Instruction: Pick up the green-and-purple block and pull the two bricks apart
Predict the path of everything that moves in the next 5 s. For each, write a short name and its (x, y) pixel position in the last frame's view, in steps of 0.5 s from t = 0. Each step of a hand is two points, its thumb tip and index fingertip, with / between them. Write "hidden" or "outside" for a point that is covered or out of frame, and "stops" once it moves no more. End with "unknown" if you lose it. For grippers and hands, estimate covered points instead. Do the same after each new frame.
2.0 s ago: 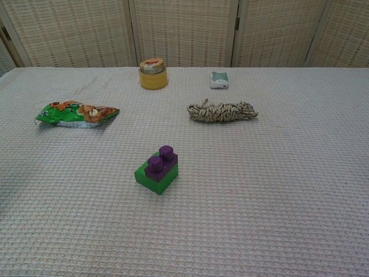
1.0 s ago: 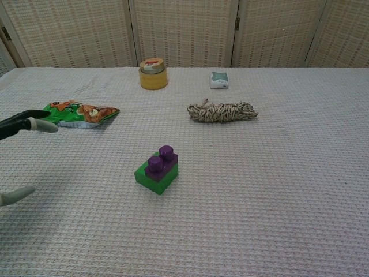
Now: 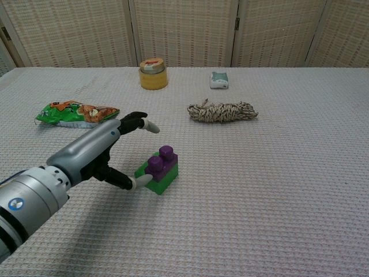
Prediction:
purple toy brick: (161, 163) (161, 163) (161, 163) (161, 163) (156, 160) (144, 152) (141, 151) (140, 150) (140, 149) (142, 150) (137, 128)
green toy brick: (157, 173) (157, 173) (157, 173) (157, 173) (153, 170) (144, 162) (142, 160) (141, 159) (141, 158) (144, 157) (141, 138)
left robot hand: (152, 177)/(159, 132) (174, 175)/(178, 129) (180, 174)/(183, 127) (174, 173)/(177, 123) (163, 173)/(168, 123) (144, 164)/(153, 115) (137, 165)/(148, 124) (131, 159)/(140, 135) (135, 159)/(141, 143) (137, 160)/(141, 144) (133, 140)/(135, 122)

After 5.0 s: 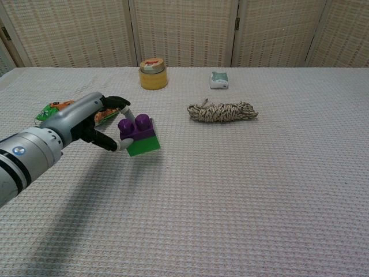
purple toy brick: (137, 128) (133, 111) (148, 106) (156, 91) (164, 91) (170, 91) (177, 93) (170, 89) (162, 78) (143, 91) (137, 139)
green toy brick: (141, 138) (141, 123) (155, 119) (164, 108) (171, 109) (176, 108) (181, 111) (178, 107) (183, 106) (210, 108) (269, 126)
left robot hand: (133, 140)/(135, 122) (129, 124)/(129, 105) (144, 119)/(144, 99) (152, 106)/(152, 86) (160, 106)/(159, 85) (167, 106)/(165, 85) (172, 107)/(169, 85) (170, 104)/(168, 84) (161, 93)/(159, 73) (141, 105)/(140, 84) (133, 150)/(137, 131)
right robot hand: outside outside (296, 109)/(272, 81) (234, 118)/(206, 95) (212, 116)/(188, 92) (191, 114)/(174, 92) (186, 118)/(177, 96) (182, 112)/(175, 92) (190, 116)/(182, 95) (217, 119)/(206, 96) (278, 139)/(255, 115)

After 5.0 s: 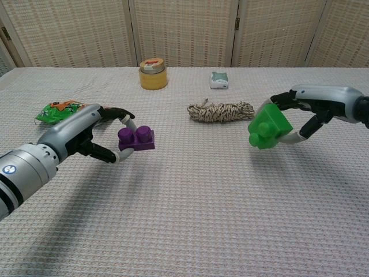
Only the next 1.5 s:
purple toy brick: (137, 139) (152, 164) (150, 168) (150, 168)
green toy brick: (269, 126) (293, 135) (289, 149) (284, 152)
left robot hand: (133, 150)/(137, 131) (149, 174)/(152, 156) (147, 171)/(152, 131) (91, 145)/(104, 97)
right robot hand: (278, 139)/(255, 115) (301, 147)/(279, 125) (309, 154)/(280, 121) (338, 126)/(306, 80)

